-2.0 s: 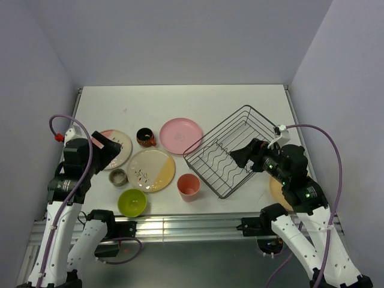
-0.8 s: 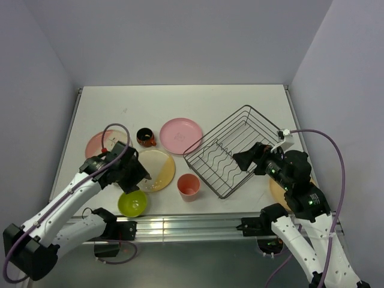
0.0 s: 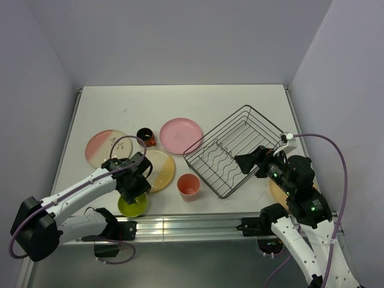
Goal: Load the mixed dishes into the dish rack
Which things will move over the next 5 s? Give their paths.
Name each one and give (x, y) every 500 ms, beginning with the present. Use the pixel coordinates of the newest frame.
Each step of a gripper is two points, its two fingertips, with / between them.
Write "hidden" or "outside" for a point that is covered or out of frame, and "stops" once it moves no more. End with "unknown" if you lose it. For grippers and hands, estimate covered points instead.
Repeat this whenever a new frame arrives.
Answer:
lime green bowl: (132, 203) (129, 205) (151, 168) (183, 151) (193, 141) (201, 133) (197, 129) (199, 132) (200, 142) stops
robot's left gripper: (135, 200)/(147, 192) (142, 196)/(142, 196) (155, 157)/(155, 157) (188, 149)/(188, 149) (191, 145)/(191, 145) (195, 134)/(195, 134) (190, 124)/(190, 124) (200, 125)/(200, 125) (202, 136)/(202, 136) stops
robot's right gripper: (235, 155)/(252, 157) (236, 155)/(252, 157) (227, 157)/(243, 158) (216, 158)/(225, 156) (214, 143)/(216, 142) (215, 134)/(217, 133) (215, 140)/(227, 134) (204, 145)/(219, 135) (198, 145)/(216, 134) (198, 148)/(215, 138) (195, 147)/(211, 139)

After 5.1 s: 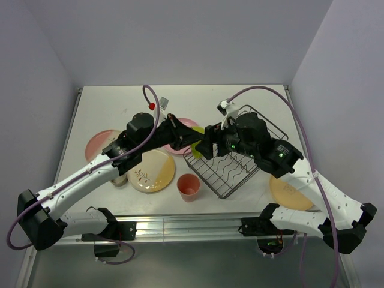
lime green bowl: (200, 142) (202, 143) (212, 140) (227, 133) (242, 132) stops
salmon pink tumbler: (188, 187) (188, 187) (188, 187) (188, 187) (188, 187) (188, 187) (188, 187) (188, 187) (187, 187) (180, 178) (176, 158)
robot's left gripper: (203, 136)/(203, 135) (203, 137)/(205, 135) (196, 137)/(206, 127) (165, 133)/(179, 121) (161, 141)/(176, 132) (158, 144)/(175, 136) (154, 150)/(172, 140) (160, 161)/(177, 155) (165, 186)/(179, 183) (170, 176)/(170, 176) (166, 156)/(166, 156)
robot's right gripper: (195, 147)/(210, 139) (196, 145)/(211, 139) (201, 144)/(217, 139) (221, 130)/(239, 128) (233, 128)/(249, 126) (233, 131)/(247, 128) (232, 129)/(248, 125) (232, 125)/(251, 123) (239, 117)/(263, 120) (233, 129)/(256, 130) (214, 132)/(232, 132)

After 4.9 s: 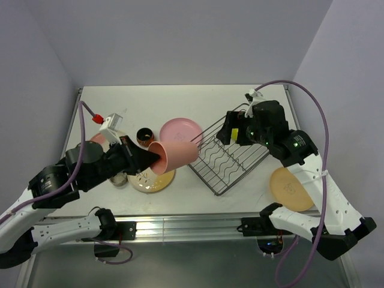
salmon pink tumbler: (173, 157) (186, 163) (195, 164) (201, 158) (201, 147) (202, 147) (202, 146) (201, 134) (242, 126) (256, 138) (262, 143)
robot's left gripper: (160, 155)/(160, 155) (172, 157)/(172, 157) (179, 154)/(180, 155) (186, 148)/(186, 148) (186, 137)/(186, 138) (188, 139)/(188, 139) (188, 137)/(188, 137) (161, 122)/(173, 119) (140, 133)/(158, 122) (141, 137)/(159, 127) (137, 140)/(155, 129)
robot's right gripper: (217, 134)/(238, 134) (216, 124)/(223, 127) (223, 131)/(215, 134) (231, 141)/(218, 139) (231, 153)/(217, 147) (225, 142)/(214, 137) (222, 140)/(214, 137) (214, 131)/(214, 128) (242, 119)/(259, 124) (254, 127)/(271, 131) (255, 133)/(271, 138)

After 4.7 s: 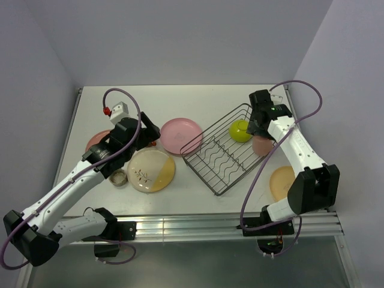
orange mug with black interior: (146, 137) (146, 137) (146, 137) (146, 137) (146, 138) (144, 137) (150, 131) (159, 125) (163, 125) (167, 125) (188, 128)
robot's left gripper: (139, 138)/(157, 128) (138, 141)/(155, 130) (138, 146)/(152, 132) (134, 152)/(144, 138) (136, 150)/(143, 139) (138, 145)/(138, 145) (147, 131)/(147, 131) (160, 128)/(160, 128) (165, 131)/(165, 131) (169, 128)/(169, 128) (171, 145)/(172, 130)
robot's right gripper: (255, 134)/(271, 138) (256, 131)/(271, 136) (252, 130)/(272, 136) (253, 119)/(275, 127) (247, 121)/(270, 127) (241, 123)/(264, 128) (206, 135)/(223, 137) (183, 138)/(190, 140) (167, 140)/(173, 141) (165, 140)/(166, 140) (183, 141)/(185, 141)

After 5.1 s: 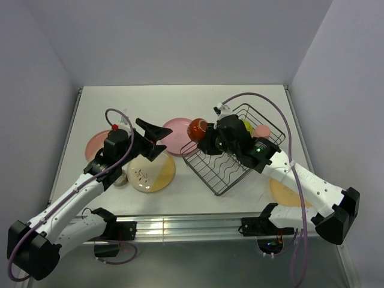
orange mug with black interior: (198, 130) (229, 141) hidden hidden hidden hidden (242, 149) stops
robot's left gripper: (165, 145)/(170, 130) (160, 152)/(169, 138) (153, 152)/(163, 139) (152, 152)/(163, 139) (152, 153)/(163, 140) (153, 152)/(164, 139) (153, 154)/(165, 141) (148, 148)/(161, 134) (122, 168)/(130, 153) (116, 175)/(120, 164) (121, 172)/(121, 172)
robot's right gripper: (198, 144)/(200, 144) (231, 151)/(234, 151) (236, 149)/(239, 149) (238, 151)/(241, 151) (240, 156)/(243, 155) (238, 156)/(247, 156) (237, 155)/(252, 155) (236, 146)/(252, 148) (238, 139)/(256, 141) stops

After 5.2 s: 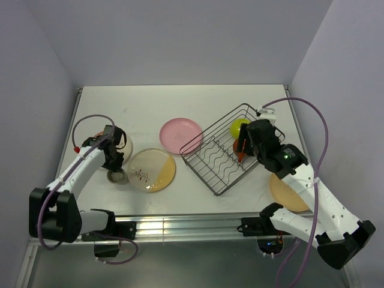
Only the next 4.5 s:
small speckled beige cup: (117, 176) (130, 145) (147, 137) (150, 137) (153, 139) (157, 139) (179, 135) (217, 133) (225, 136) (224, 138)
robot's left gripper: (118, 167)/(118, 167) (127, 135)/(127, 135) (143, 132)/(143, 132) (143, 137)/(143, 137) (147, 139)/(146, 138) (149, 139)/(147, 139) (151, 143)/(148, 131) (153, 149)/(154, 137) (154, 151)/(157, 139) (155, 153)/(158, 140)
robot's right gripper: (239, 142)/(256, 144) (212, 145)/(227, 146) (185, 141)/(191, 142) (161, 141)/(170, 141) (148, 140)/(159, 138) (150, 141)/(159, 139) (174, 132)/(188, 131) (212, 130)/(227, 129) (219, 135)/(234, 134) (218, 136)/(235, 135)

